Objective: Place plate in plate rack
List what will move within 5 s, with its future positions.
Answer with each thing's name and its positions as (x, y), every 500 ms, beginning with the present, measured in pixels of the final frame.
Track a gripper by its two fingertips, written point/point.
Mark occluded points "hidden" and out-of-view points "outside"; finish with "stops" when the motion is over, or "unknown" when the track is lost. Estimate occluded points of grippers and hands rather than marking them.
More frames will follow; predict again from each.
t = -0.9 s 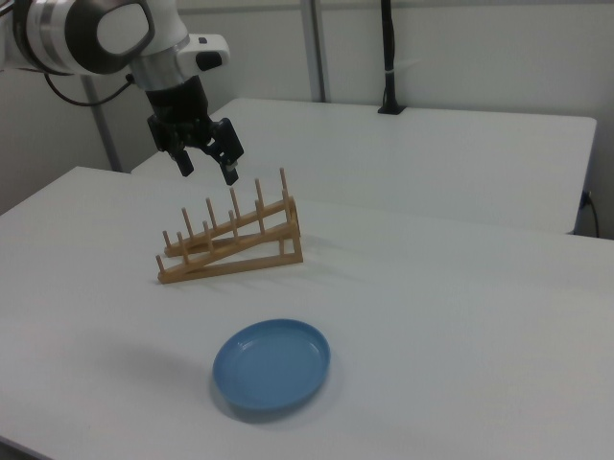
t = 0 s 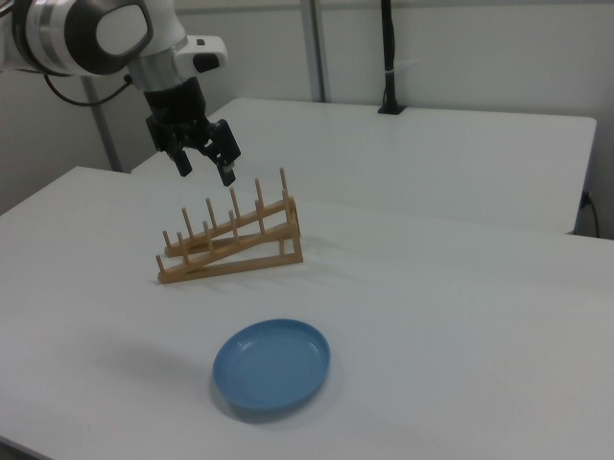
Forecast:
blue plate: (272, 365) (272, 365) (272, 365) (272, 365) (272, 365) (272, 365) (272, 365) (274, 365) (279, 365) (289, 352) (301, 330)
gripper: (228, 182)/(188, 174) (229, 182)/(190, 174) (243, 189)/(193, 190) (273, 242)/(220, 244) (325, 300)/(275, 299) (348, 344)/(299, 342) (339, 362)/(311, 359) (332, 366)/(323, 365) (345, 371)/(322, 369) (339, 367)/(335, 367) (345, 339)/(342, 339)

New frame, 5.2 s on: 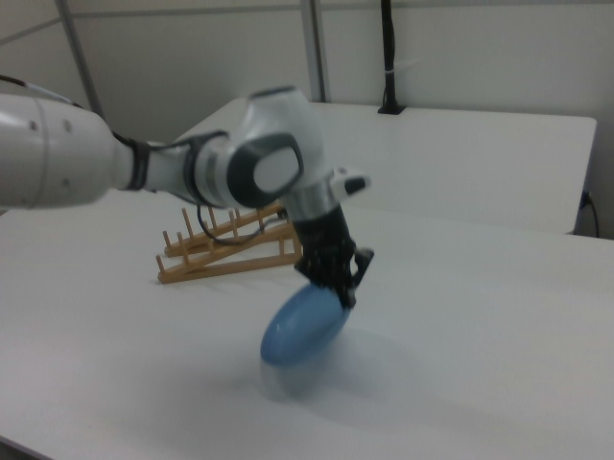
blue plate: (306, 322) (285, 238) (265, 155) (253, 120) (251, 131) (249, 151) (249, 167) (249, 182) (249, 194) stops
gripper: (350, 308)/(347, 308) (343, 213)/(341, 214) (293, 130)/(291, 131) (258, 99)/(257, 100) (253, 129)/(252, 129) (250, 142)/(249, 142) (252, 149)/(251, 149) (248, 153)/(242, 157) (247, 141)/(232, 148) (235, 141)/(223, 134) (159, 152)/(148, 136)

